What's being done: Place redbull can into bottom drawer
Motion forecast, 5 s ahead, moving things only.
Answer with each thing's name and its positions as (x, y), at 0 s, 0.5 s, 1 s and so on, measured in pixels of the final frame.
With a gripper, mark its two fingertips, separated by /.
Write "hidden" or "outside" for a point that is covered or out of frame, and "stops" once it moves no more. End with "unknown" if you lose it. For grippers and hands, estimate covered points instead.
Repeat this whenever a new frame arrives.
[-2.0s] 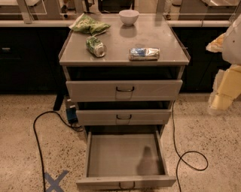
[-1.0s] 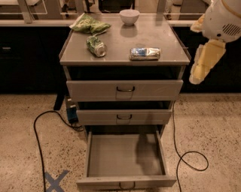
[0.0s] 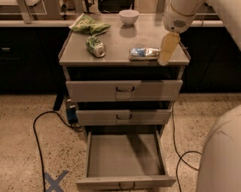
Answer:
silver and blue Red Bull can: (145, 54) (145, 54) (145, 54) (145, 54) (145, 54) (145, 54) (145, 54) (146, 51) (146, 47) (146, 45) (145, 47)
gripper with yellow fingers: (162, 64)/(160, 55) (160, 63)/(158, 54) (154, 62)/(154, 51) (149, 63)/(149, 50) (145, 65)/(146, 50) (142, 66)/(145, 50) (142, 62)/(143, 52) (142, 57)/(144, 48) (142, 53)/(144, 43) (142, 52)/(143, 41) (142, 55)/(142, 42)

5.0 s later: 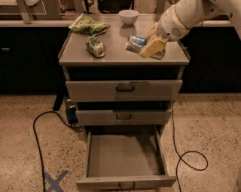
silver and blue Red Bull can: (145, 47) (143, 55) (142, 64) (141, 78) (141, 100) (142, 112) (143, 118) (137, 126) (131, 136) (129, 142) (128, 144)
gripper with yellow fingers: (142, 55)/(142, 42) (140, 63)/(140, 49) (138, 72)/(139, 58) (138, 86)/(138, 72) (139, 109)/(138, 95) (139, 120)/(139, 106) (139, 125)/(140, 112) (134, 132)/(135, 120) (127, 141)/(129, 131) (124, 148)/(127, 138) (124, 149)/(127, 140)

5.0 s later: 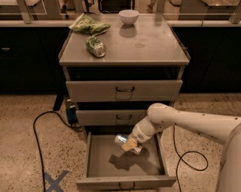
silver and blue Red Bull can: (128, 144) (127, 148) (124, 150) (123, 151) (122, 152) (119, 153) (119, 153) (115, 157) (114, 158) stops
gripper with yellow fingers: (124, 149)/(127, 140) (122, 153)/(125, 143) (120, 155)/(123, 146) (119, 155)/(122, 147) (118, 156)/(122, 148) (116, 156)/(120, 149) (116, 156)/(120, 149) (111, 159)/(116, 153) (109, 160)/(115, 154) stops

